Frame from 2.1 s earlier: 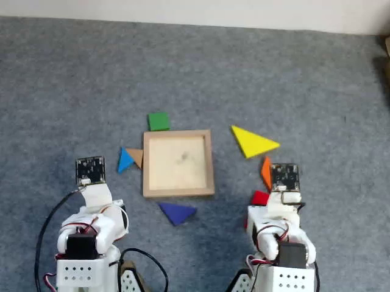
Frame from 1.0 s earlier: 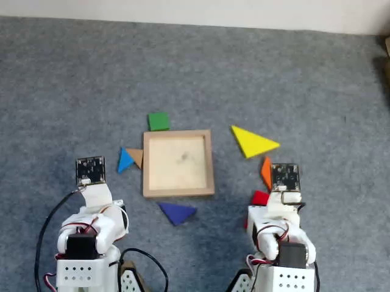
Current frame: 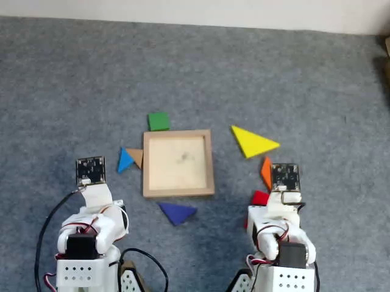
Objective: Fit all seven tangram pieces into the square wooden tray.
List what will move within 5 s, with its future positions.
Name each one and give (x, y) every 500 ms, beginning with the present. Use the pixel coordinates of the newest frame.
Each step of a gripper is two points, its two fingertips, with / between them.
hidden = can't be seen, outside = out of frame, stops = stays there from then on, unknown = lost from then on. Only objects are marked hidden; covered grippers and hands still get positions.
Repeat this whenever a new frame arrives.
right gripper: (269, 210)/(275, 210) (270, 210)/(277, 210) (272, 210)/(278, 210) (272, 208)/(279, 209) (273, 194)/(287, 197) (280, 178)/(301, 180) (266, 175)/(288, 179) (257, 182)/(282, 192) (249, 189)/(277, 205) (251, 192)/(278, 210) (255, 195)/(281, 214)

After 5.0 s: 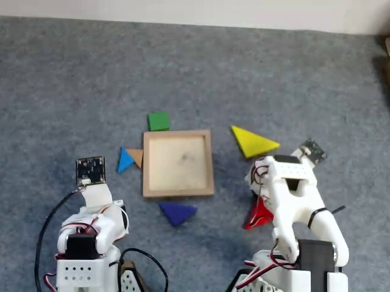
red large triangle: (265, 208) (269, 208) (272, 212) (271, 211) (271, 211) (271, 211) (272, 211) (273, 211) (273, 212) (273, 214) (270, 216)
right gripper: (255, 195)/(281, 214) (258, 195)/(285, 215) (262, 197)/(297, 215) (267, 197)/(300, 218) (263, 200)/(292, 223) (263, 200)/(291, 224) (260, 197)/(291, 221) (265, 195)/(292, 219) (268, 194)/(292, 219) (267, 195)/(292, 220) (263, 196)/(290, 221)

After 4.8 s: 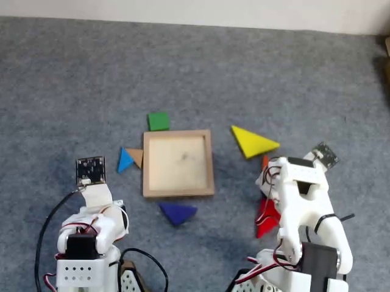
red large triangle: (272, 215) (266, 217) (260, 219) (258, 220) (258, 220) (258, 220) (256, 224) (246, 243) (241, 254) stops
right gripper: (266, 196)/(291, 221) (259, 197)/(289, 220) (251, 198)/(287, 219) (243, 201)/(285, 221) (238, 208)/(283, 226) (238, 208)/(284, 227) (240, 207)/(283, 226) (241, 207)/(268, 219) (249, 205)/(265, 211) (255, 213)/(270, 212) (244, 233)/(260, 224)

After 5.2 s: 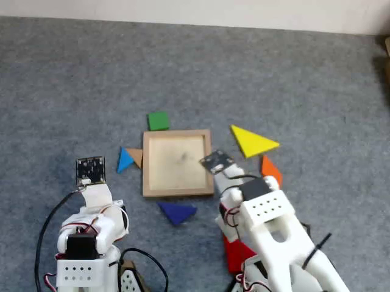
red large triangle: (241, 254) (241, 254) (241, 254) (240, 252) (239, 241) (238, 230) (240, 230) hidden hidden hidden hidden
right gripper: (239, 238)/(256, 228) (236, 242)/(253, 230) (239, 247)/(256, 234) (242, 248)/(259, 235) (247, 237)/(266, 226) (252, 225)/(272, 217) (240, 242)/(260, 228) (235, 252)/(256, 235) (234, 252)/(255, 235) (233, 251)/(253, 234) (233, 246)/(252, 232)

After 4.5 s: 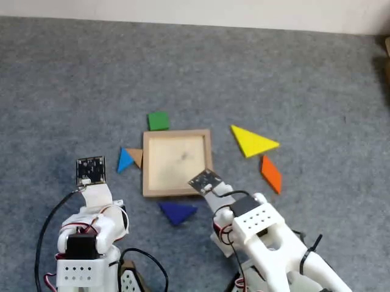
right gripper: (233, 251)/(253, 234) (233, 246)/(252, 232) (232, 242)/(252, 229) (231, 238)/(250, 226) (230, 239)/(247, 228) (232, 239)/(248, 228) (233, 235)/(248, 225) (231, 224)/(247, 215) (230, 213)/(246, 204) (213, 189)/(229, 181) (192, 167)/(210, 163)

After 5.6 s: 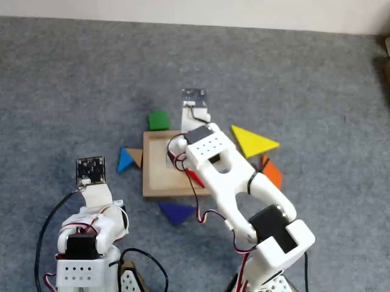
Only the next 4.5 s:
right gripper: (188, 161)/(207, 160) (187, 161)/(208, 159) (204, 159)/(227, 152) (225, 157)/(250, 142) (237, 154)/(263, 134) (241, 154)/(262, 133) (245, 156)/(261, 134) (247, 157)/(261, 136) (248, 156)/(261, 135) (250, 156)/(258, 138)

